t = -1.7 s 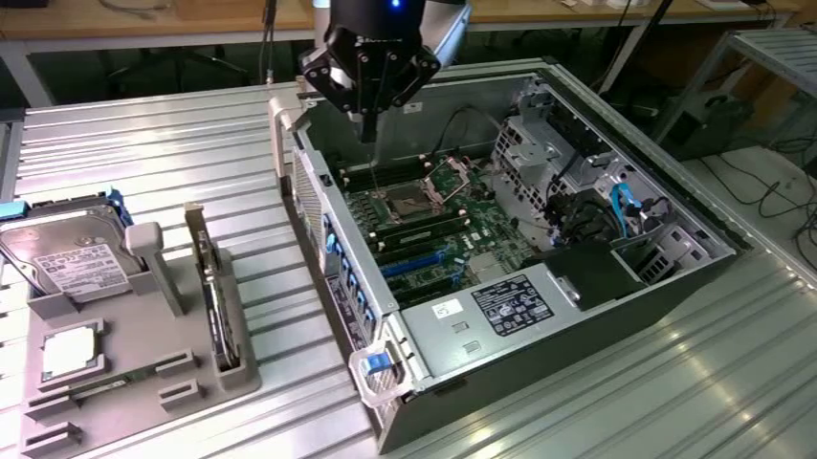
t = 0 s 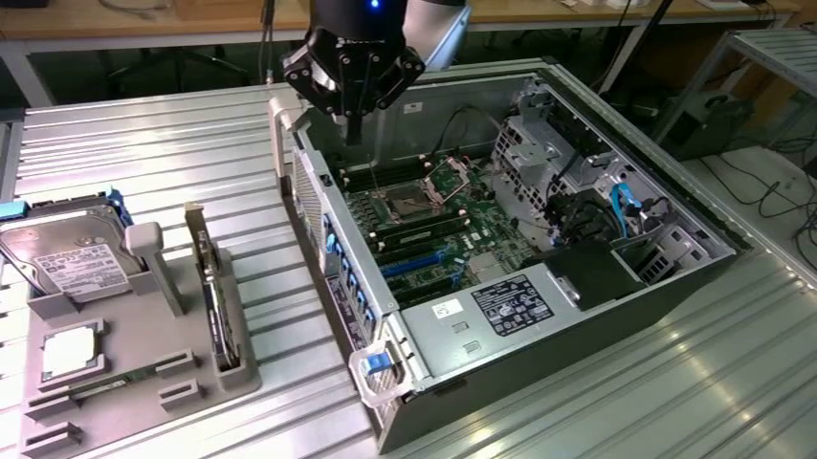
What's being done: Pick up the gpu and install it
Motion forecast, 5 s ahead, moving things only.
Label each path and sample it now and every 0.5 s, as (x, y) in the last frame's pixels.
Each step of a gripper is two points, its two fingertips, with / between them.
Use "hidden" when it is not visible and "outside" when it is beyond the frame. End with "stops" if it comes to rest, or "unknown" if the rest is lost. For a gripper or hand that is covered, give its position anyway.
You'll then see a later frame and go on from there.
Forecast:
gripper: (352, 139)/(352, 139) (343, 141)/(343, 141) (340, 142)/(339, 142) (335, 143)/(334, 143) (330, 144)/(330, 144) (323, 145)/(323, 145) (319, 146)/(319, 146) (315, 147)/(314, 147) (308, 148)/(307, 148) (302, 150)/(302, 150) (297, 151)/(297, 151)

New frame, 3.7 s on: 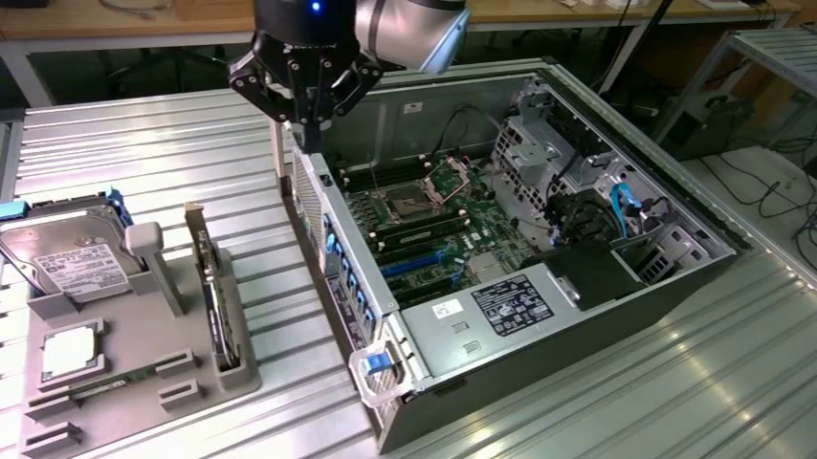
gripper: (312, 147)/(311, 147) (306, 149)/(305, 149) (300, 150)/(300, 150) (295, 151)/(295, 152) (290, 154)/(289, 154) (285, 157)/(284, 157) (282, 159)/(282, 159) (279, 161)/(278, 161) (275, 164)/(274, 164) (271, 166)/(270, 166) (267, 169)/(266, 169)

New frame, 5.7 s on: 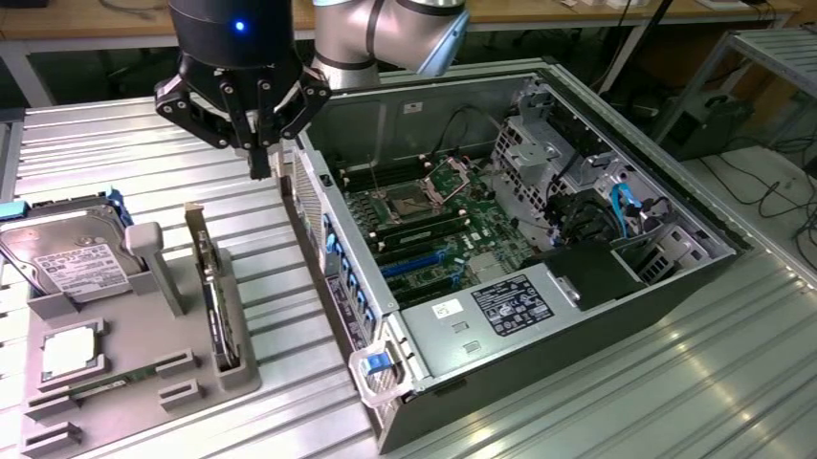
gripper: (262, 172)/(261, 172) (255, 175)/(254, 176) (248, 178)/(247, 178) (239, 181)/(238, 181) (231, 183)/(230, 183) (225, 185)/(224, 185) (219, 187)/(218, 187) (211, 189)/(211, 190) (204, 192)/(204, 192) (198, 195)/(197, 195) (191, 198)/(191, 198)

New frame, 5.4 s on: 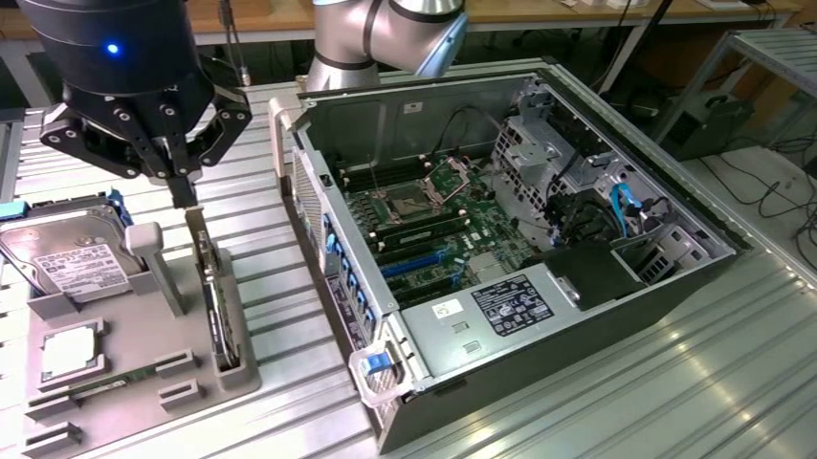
gripper: (186, 200)/(185, 201) (179, 203)/(178, 203) (176, 204)/(175, 204) (176, 204)/(175, 204) (176, 204)/(175, 204) (178, 204)/(173, 205) (194, 201)/(157, 207) (208, 199)/(141, 212) (208, 202)/(142, 215) stops

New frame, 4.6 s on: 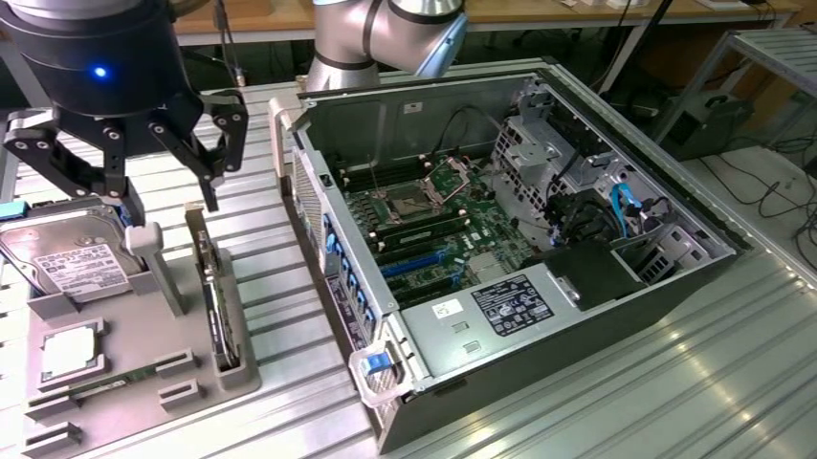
gripper: (209, 205)/(144, 218) (210, 208)/(146, 221) (211, 210)/(147, 223) (211, 211)/(147, 224) (212, 212)/(148, 225) (212, 214)/(148, 227) (213, 215)/(149, 228) (213, 217)/(150, 230) stops

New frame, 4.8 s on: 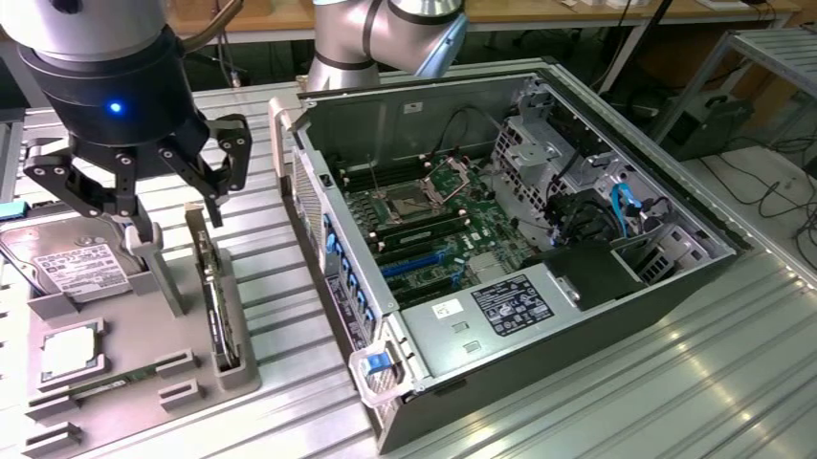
gripper: (214, 221)/(152, 235) (215, 224)/(153, 237) (215, 225)/(154, 238) (216, 227)/(155, 240) (217, 229)/(156, 242) (217, 231)/(157, 244) (218, 233)/(158, 246) (218, 235)/(158, 248) stops

